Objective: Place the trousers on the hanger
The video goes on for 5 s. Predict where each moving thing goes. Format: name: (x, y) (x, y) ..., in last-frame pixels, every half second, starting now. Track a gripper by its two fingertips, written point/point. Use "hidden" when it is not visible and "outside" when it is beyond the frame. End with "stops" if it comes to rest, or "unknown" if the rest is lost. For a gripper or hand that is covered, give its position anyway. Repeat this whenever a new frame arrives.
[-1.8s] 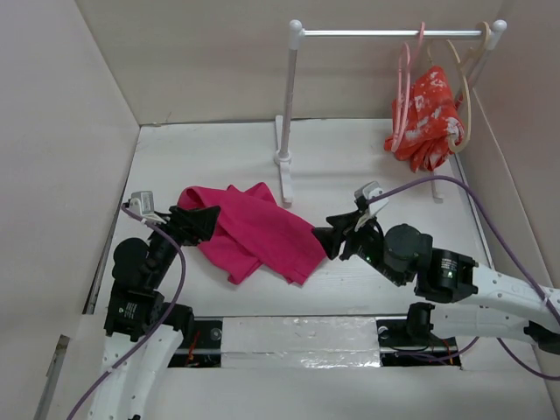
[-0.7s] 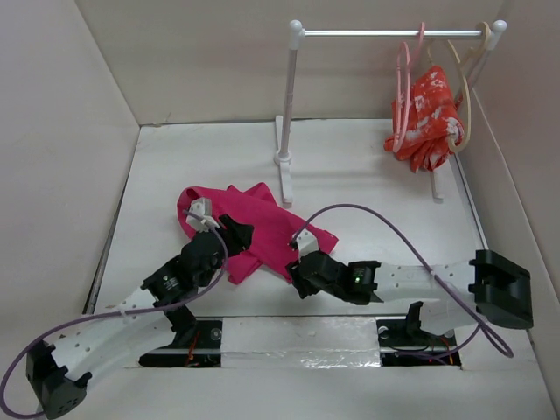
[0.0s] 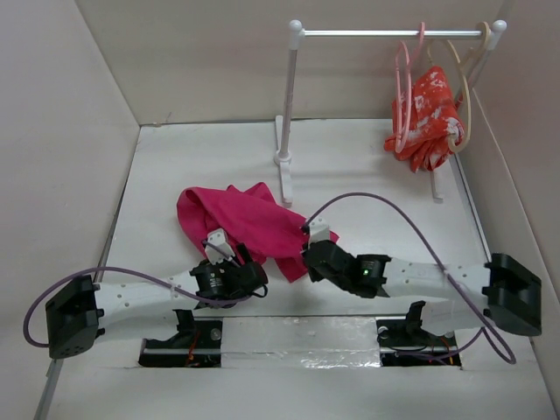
pink trousers: (250, 228) (259, 226) (270, 221) (279, 219) (299, 233) (318, 236) (318, 237) (318, 238) (318, 237) (312, 229) (307, 227)
robot's left gripper: (228, 273)/(250, 263) (224, 253)/(239, 242) (204, 226)/(206, 224) (172, 171)/(174, 169) (195, 156)/(203, 150) (242, 196)/(260, 189) (239, 248)/(259, 243) (250, 247)/(259, 245) (247, 236)/(251, 235) (160, 152)/(161, 149) (131, 156)/(144, 141)
robot's right gripper: (305, 261)/(305, 261) (331, 222)/(331, 222) (346, 218)/(346, 218) (361, 202)/(361, 202) (390, 210)/(390, 210) (425, 206)/(425, 206) (403, 188)/(414, 193) (377, 201)/(388, 203) (357, 212)/(371, 212) (336, 223)/(346, 221) (347, 222)/(347, 222)

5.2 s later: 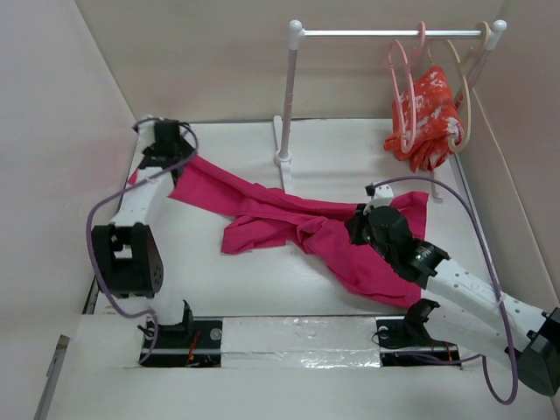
pink trousers: (306, 228) (296, 222) (296, 222) (297, 221) (297, 220) (297, 220) (297, 220) (297, 222) stops
robot's left gripper: (174, 164)/(187, 152) (223, 238)/(245, 227) (230, 252)/(253, 243) (231, 247)/(250, 239) (239, 236)/(243, 235) (214, 215)/(229, 204) (206, 248)/(222, 234) (225, 233)/(227, 231) (204, 150)/(207, 148) (215, 194)/(218, 192) (231, 147)/(240, 143)
robot's right gripper: (345, 222)/(345, 222) (339, 223)/(354, 221) (351, 216)/(365, 217) (352, 186)/(366, 190) (322, 199)/(331, 199) (302, 245)/(303, 244) (304, 246)/(306, 244) (307, 245)/(312, 243) (309, 238)/(323, 233) (317, 239)/(323, 238) (318, 244)/(327, 242)

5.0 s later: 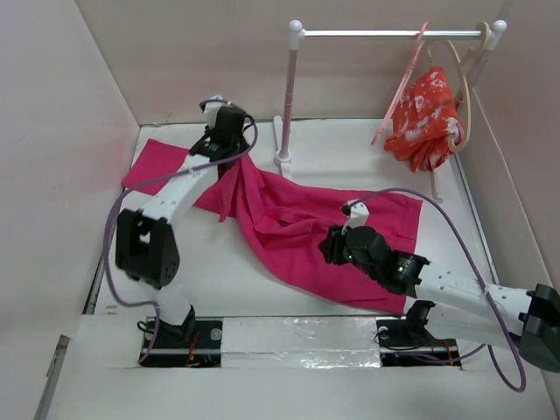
pink trousers: (294, 224) (292, 224) (292, 224) (292, 224) (291, 224) (278, 226) stops
robot's left gripper: (231, 147)/(240, 143) (206, 191)/(230, 177) (212, 241)/(225, 234) (222, 232)/(226, 230) (210, 203)/(213, 201) (146, 169)/(149, 167) (139, 187)/(141, 185) (137, 175)/(143, 172) (130, 197)/(145, 182) (120, 251)/(126, 229) (127, 265)/(130, 245)
robot's right gripper: (318, 244)/(327, 242) (315, 250)/(325, 247) (312, 249)/(322, 246) (312, 250)/(322, 246) (313, 250)/(321, 247) (325, 245)/(332, 243) (331, 240)/(339, 238) (326, 242)/(333, 240) (323, 243)/(327, 242) (326, 247)/(329, 245) (326, 248)/(330, 246)

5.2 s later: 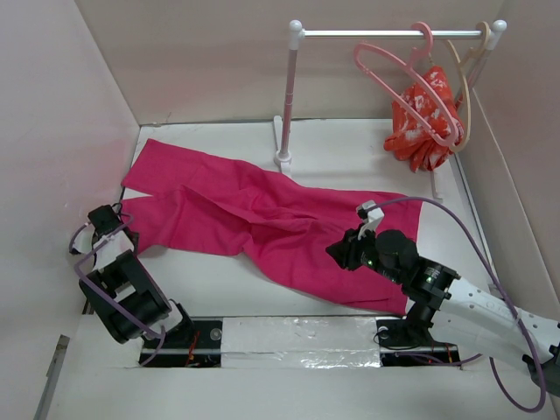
robot's left gripper: (129, 266)/(132, 248) (128, 254)/(128, 249) (137, 222)/(138, 219) (133, 189)/(135, 187) (160, 203)/(162, 202) (159, 210)/(162, 209) (158, 212)/(161, 210) stops
robot's right gripper: (325, 248)/(330, 246) (325, 251)/(329, 249) (326, 249)/(340, 245) (379, 214)/(400, 224) (410, 216)/(426, 232) (413, 223)/(413, 223) (425, 188)/(443, 206) (416, 227)/(425, 238) (397, 203)/(410, 215) (424, 228)/(431, 242) (413, 247)/(416, 257)

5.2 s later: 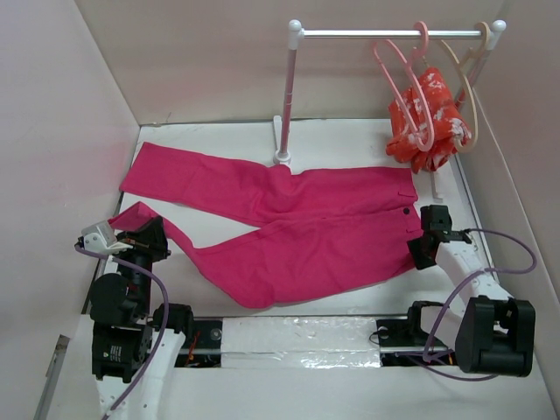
pink trousers: (278, 223) (278, 220) (280, 217) (280, 217) (280, 217) (284, 218) (303, 228) (304, 235) (306, 226) (302, 214) (302, 209)
robot's left gripper: (157, 216)/(160, 215) (157, 216)/(160, 215) (157, 216)/(160, 215) (157, 216)/(160, 215) (157, 216)/(160, 215) (157, 216)/(160, 215) (148, 217)/(151, 216) (150, 216)/(152, 214) (142, 195)/(144, 193) (117, 180)/(119, 177) (122, 180)/(124, 178)
robot's right gripper: (413, 252)/(416, 262) (413, 244)/(415, 246) (434, 232)/(441, 246) (430, 236)/(436, 248) (428, 230)/(434, 241) (434, 229)/(434, 229) (476, 218)/(476, 218) (476, 233)/(476, 233) (459, 223)/(459, 223) (459, 208)/(459, 208) (464, 203)/(464, 203)

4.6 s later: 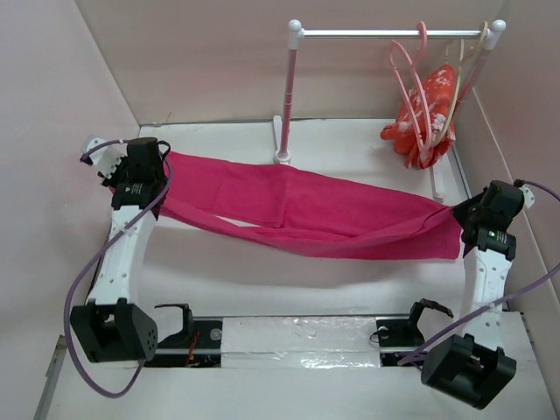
pink trousers: (301, 212) (302, 209) (304, 207) (306, 202) (306, 201) (306, 201) (306, 201) (306, 202) (302, 210) (293, 220) (291, 222)
robot's left gripper: (119, 181)/(121, 179) (124, 176)/(126, 173) (143, 157)/(145, 155) (154, 142)/(157, 139) (157, 163)/(169, 152) (155, 206)/(166, 191) (162, 204)/(168, 196) (165, 199)/(166, 197) (154, 207)/(155, 205) (136, 233)/(145, 219) (239, 184)/(245, 180)
robot's right gripper: (460, 206)/(460, 206) (464, 203)/(464, 203) (454, 196)/(454, 196) (447, 187)/(448, 188) (439, 165)/(450, 181) (399, 206)/(403, 209) (389, 226)/(402, 236) (407, 236)/(414, 249) (413, 233)/(413, 233) (406, 232)/(418, 250) (421, 234)/(431, 254)

